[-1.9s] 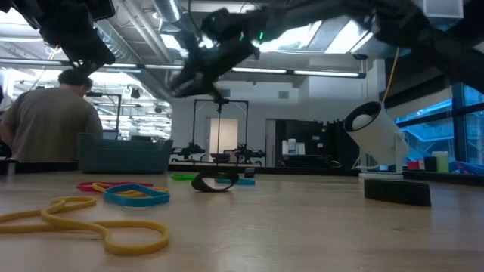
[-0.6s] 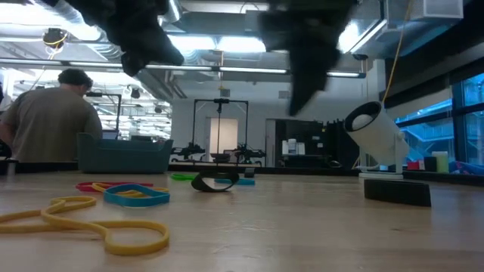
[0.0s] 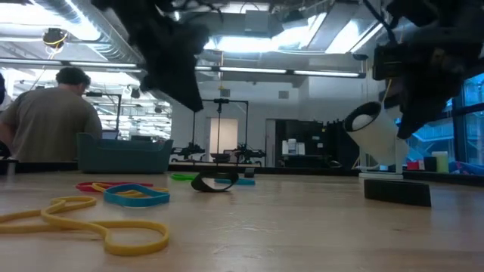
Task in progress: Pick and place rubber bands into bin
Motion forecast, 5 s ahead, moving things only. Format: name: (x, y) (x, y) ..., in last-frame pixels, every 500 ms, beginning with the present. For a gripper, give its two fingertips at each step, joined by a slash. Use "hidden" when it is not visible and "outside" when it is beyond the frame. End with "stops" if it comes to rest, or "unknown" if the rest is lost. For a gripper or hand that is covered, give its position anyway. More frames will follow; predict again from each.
green rubber band: (185, 177) (185, 177) (185, 177) (184, 173) (173, 144) (154, 129) (145, 146) hidden hidden hidden hidden
robot's left gripper: (198, 110)/(199, 110) (192, 139)/(200, 138) (181, 171)/(189, 171) (179, 179)/(182, 179) (178, 126)/(178, 126) (151, 119)/(151, 119) (142, 139)/(145, 140) (140, 137)/(147, 138) (161, 118)/(166, 118) (160, 103)/(166, 102) (150, 102)/(158, 99)
robot's right gripper: (400, 138)/(400, 139) (399, 131)/(399, 131) (395, 129)/(395, 130) (392, 127)/(392, 129) (390, 126)/(390, 127) (375, 118)/(375, 119) (368, 120)/(368, 121) (366, 120)/(366, 121) (366, 120)/(366, 121) (366, 120)/(366, 121) (336, 93)/(336, 94)

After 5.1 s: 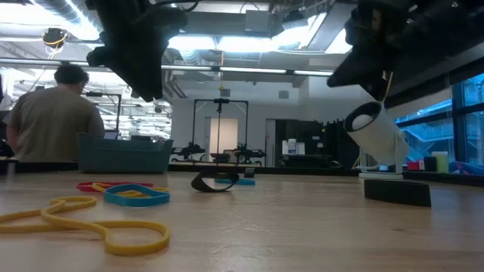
red rubber band: (113, 187) (113, 187) (113, 187) (113, 187) (132, 147) (141, 120) (142, 119) (136, 119) (127, 130) (118, 149) hidden
robot's left gripper: (151, 102)/(158, 99) (151, 103)/(158, 100) (140, 157)/(147, 156) (134, 186)/(139, 188) (153, 121)/(153, 121) (155, 71)/(155, 71) (140, 75)/(141, 75) (137, 78)/(137, 78) (126, 113)/(126, 113) (115, 143)/(115, 143) (108, 154)/(113, 155)
robot's right gripper: (329, 85)/(329, 87) (324, 83)/(325, 84) (341, 104)/(341, 105) (356, 109)/(357, 110) (358, 108)/(358, 109) (358, 108)/(357, 109) (358, 108)/(357, 109) (356, 107)/(356, 108) (348, 109)/(348, 110) (344, 112)/(344, 113) (343, 113)/(343, 114)

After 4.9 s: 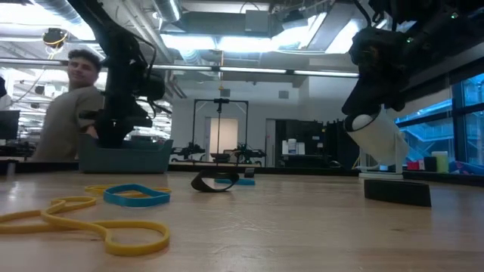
yellow rubber band: (126, 191) (126, 191) (126, 191) (126, 191) (126, 191) (126, 191) (122, 184) (121, 155) (129, 117) (139, 116) (141, 142)
robot's left gripper: (109, 155)/(112, 155) (110, 146)/(121, 147) (112, 124)/(123, 125) (128, 119)/(138, 118) (132, 101)/(143, 98) (104, 156)/(116, 156) (98, 191)/(102, 191) (113, 118)/(113, 118) (132, 68)/(132, 68) (139, 83)/(139, 83) (143, 132)/(143, 132)
robot's right gripper: (343, 113)/(343, 114) (343, 113)/(343, 114) (343, 113)/(343, 114) (343, 113)/(343, 114) (344, 113)/(344, 114) (346, 114)/(347, 115) (348, 116)/(348, 117) (347, 115)/(348, 116) (346, 114)/(346, 115) (333, 100)/(334, 102) (327, 94)/(328, 95)

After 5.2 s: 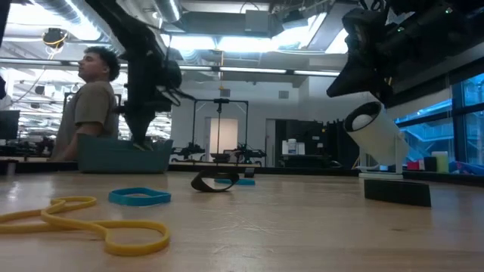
blue rubber band: (139, 197) (139, 197) (139, 197) (139, 197) (139, 197) (139, 197) (141, 188) (148, 126) (137, 95) (141, 134) hidden
robot's left gripper: (140, 143)/(140, 143) (138, 148)/(143, 149) (144, 116)/(152, 115) (169, 89)/(179, 85) (171, 93)/(185, 85) (135, 145)/(153, 137) (111, 193)/(124, 193) (136, 113)/(137, 113) (132, 87)/(132, 87) (138, 130)/(138, 130) (138, 150)/(140, 150)
robot's right gripper: (327, 94)/(327, 96) (327, 95)/(328, 96) (330, 99)/(331, 100) (368, 124)/(368, 124) (383, 133)/(383, 134) (372, 125)/(372, 126) (371, 124)/(371, 125) (370, 124)/(371, 125) (370, 124)/(370, 125) (366, 121)/(367, 122) (360, 120)/(360, 122)

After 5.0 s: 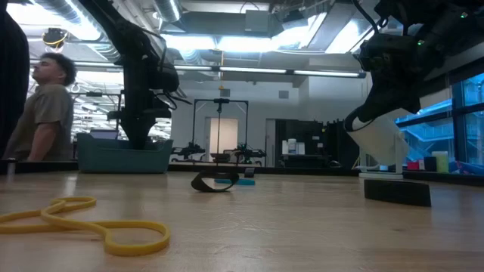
wide black rubber band: (397, 192) (397, 192) (397, 192) (397, 192) (397, 192) (397, 192) (393, 192) (246, 29) (178, 20) (152, 16) (152, 15)
robot's left gripper: (138, 150)/(140, 150) (146, 125)/(154, 124) (162, 106)/(171, 103) (149, 121)/(149, 121) (129, 121)/(129, 121) (114, 106)/(114, 106) (130, 89)/(128, 86) (176, 28)/(167, 5) outside outside outside
robot's right gripper: (360, 120)/(360, 122) (360, 121)/(360, 122) (360, 121)/(360, 122) (359, 104)/(359, 104) (371, 125)/(371, 125) (388, 175)/(395, 177) (386, 212)/(392, 209) (243, 56)/(243, 57) outside outside outside

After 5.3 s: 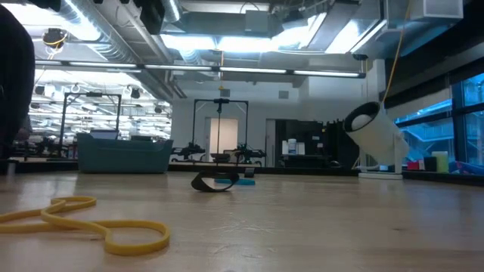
wide black rubber band: (153, 14) (145, 60) (137, 106) hidden hidden hidden hidden hidden hidden hidden hidden
curled black rubber band: (215, 181) (215, 181) (215, 181) (215, 181) (215, 181) (215, 181) (215, 181) (208, 180) (174, 124) hidden hidden
robot's left gripper: outside (182, 8)/(182, 8) (141, 107)/(141, 107) (115, 155)/(121, 153) (120, 138)/(129, 135) (168, 101)/(179, 94) (219, 140)/(232, 136) (206, 187)/(216, 187) (183, 126)/(183, 126) (132, 128)/(132, 128) (122, 135)/(128, 135)
robot's right gripper: outside outside (207, 35)/(219, 44) (254, 70)/(265, 73) (301, 111)/(302, 111) (351, 145)/(351, 145) (349, 145)/(349, 146) (353, 148)/(353, 149) (344, 142)/(343, 143) (328, 132)/(328, 132) (319, 129)/(319, 129)

